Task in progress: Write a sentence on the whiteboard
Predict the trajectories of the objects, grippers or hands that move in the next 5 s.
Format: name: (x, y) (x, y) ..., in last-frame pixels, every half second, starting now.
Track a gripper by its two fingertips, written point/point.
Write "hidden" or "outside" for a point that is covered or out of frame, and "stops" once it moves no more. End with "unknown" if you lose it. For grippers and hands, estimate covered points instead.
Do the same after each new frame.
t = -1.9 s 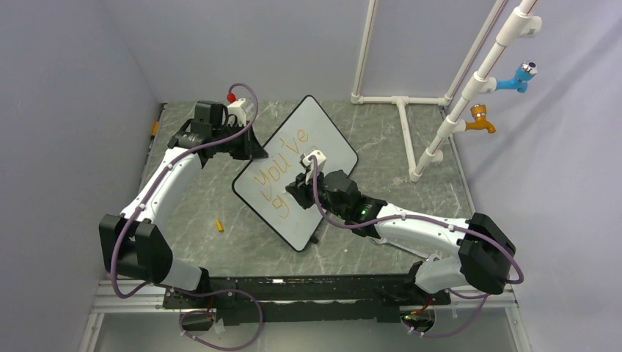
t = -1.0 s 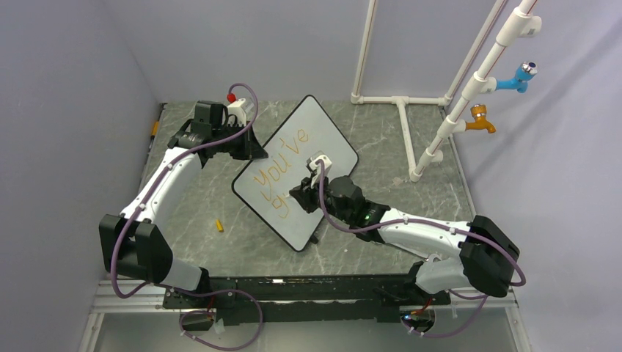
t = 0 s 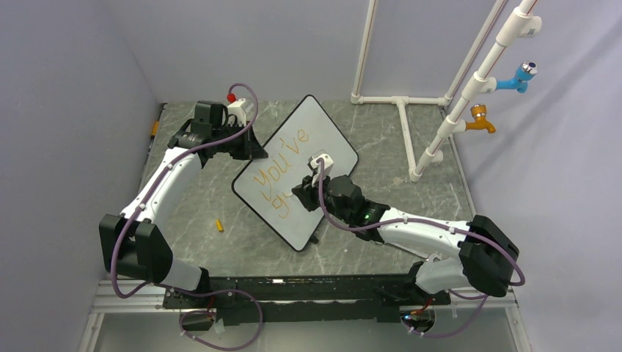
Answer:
white marker with orange ink: (297, 193) (296, 188) (295, 185) (293, 186) (292, 186) (296, 183) (300, 177) (297, 178) (295, 179) (295, 177) (297, 172)
robot's right gripper: (293, 188)/(296, 186) (291, 184)/(293, 182) (288, 182)/(291, 180) (286, 183)/(289, 181) (285, 183)/(288, 181) (290, 180)/(293, 178) (297, 173)/(299, 171) (292, 175)/(295, 174) (291, 176)/(293, 175) (290, 176)/(292, 174) (292, 168)/(295, 167)

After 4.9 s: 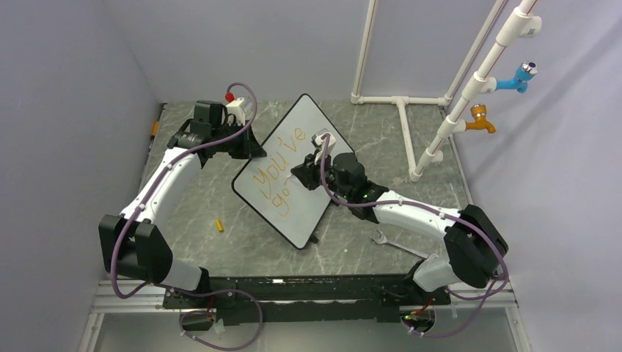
white marker with orange ink: (296, 172) (297, 170) (298, 169) (295, 169) (294, 169) (295, 171) (298, 175) (302, 181) (305, 186) stops
robot's right gripper: (292, 169)/(294, 168) (293, 166)/(295, 164) (294, 165)/(296, 164) (289, 165)/(292, 163) (289, 166)/(291, 164) (289, 168)/(292, 166) (293, 173)/(295, 172) (297, 179)/(299, 178) stops

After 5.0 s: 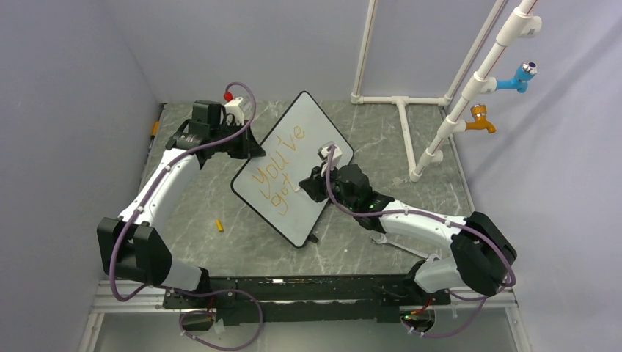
white marker with orange ink: (304, 186) (304, 181) (305, 178) (308, 174) (311, 168) (316, 164) (315, 162) (309, 162) (307, 159) stops
robot's right gripper: (300, 182)/(302, 181) (300, 177)/(302, 175) (299, 175)/(302, 174) (302, 167)/(305, 166) (306, 165)/(308, 163) (312, 159)/(315, 158) (310, 158)/(313, 157) (303, 159)/(306, 158) (301, 159)/(304, 157) (302, 152)/(304, 151) (304, 151)/(307, 150)

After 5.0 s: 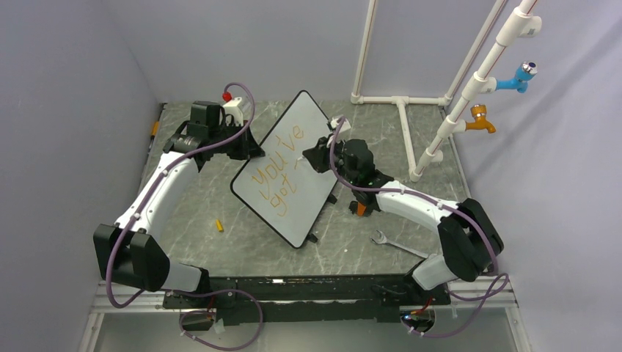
white marker with orange ink: (307, 155) (305, 151) (302, 151) (303, 155) (307, 162) (311, 168) (311, 167) (311, 164) (315, 159) (308, 146) (308, 147)
robot's right gripper: (304, 151)/(306, 150) (302, 147)/(305, 146) (299, 148)/(301, 147) (300, 153)/(302, 152) (303, 159)/(305, 158) (307, 166)/(309, 165) (308, 166)/(311, 166) (307, 162)/(309, 161) (310, 157)/(313, 156) (304, 143)/(307, 142) (305, 140)/(308, 139)

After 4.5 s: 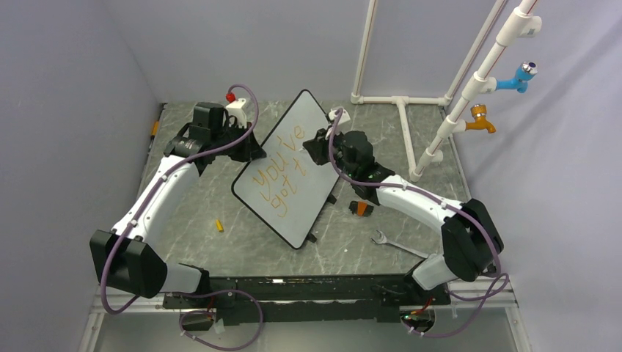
white marker with orange ink: (308, 146) (308, 147) (309, 147) (310, 150) (315, 159) (314, 157) (313, 156) (312, 151) (312, 147) (313, 147) (316, 151)
robot's right gripper: (304, 143)/(307, 142) (305, 140)/(308, 139) (303, 141)/(306, 140) (305, 146)/(308, 145) (311, 159)/(314, 158) (313, 162)/(315, 161) (310, 156)/(313, 155) (308, 148)/(310, 147) (308, 144)/(310, 143) (309, 144)/(311, 143) (312, 152)/(315, 151)

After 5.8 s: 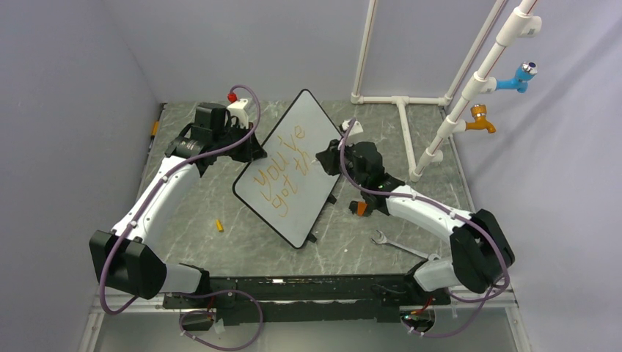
white marker with orange ink: (322, 158) (323, 146) (320, 141) (317, 140) (319, 144) (322, 150) (323, 147) (323, 142) (320, 139) (316, 138) (313, 137)
robot's right gripper: (317, 154)/(320, 153) (319, 142)/(322, 141) (317, 138)/(319, 138) (314, 137)/(316, 136) (315, 141)/(317, 141) (318, 148)/(320, 147) (321, 152)/(323, 152) (322, 142)/(325, 142) (314, 135)/(316, 135) (311, 135)/(313, 135) (309, 133)/(312, 133)

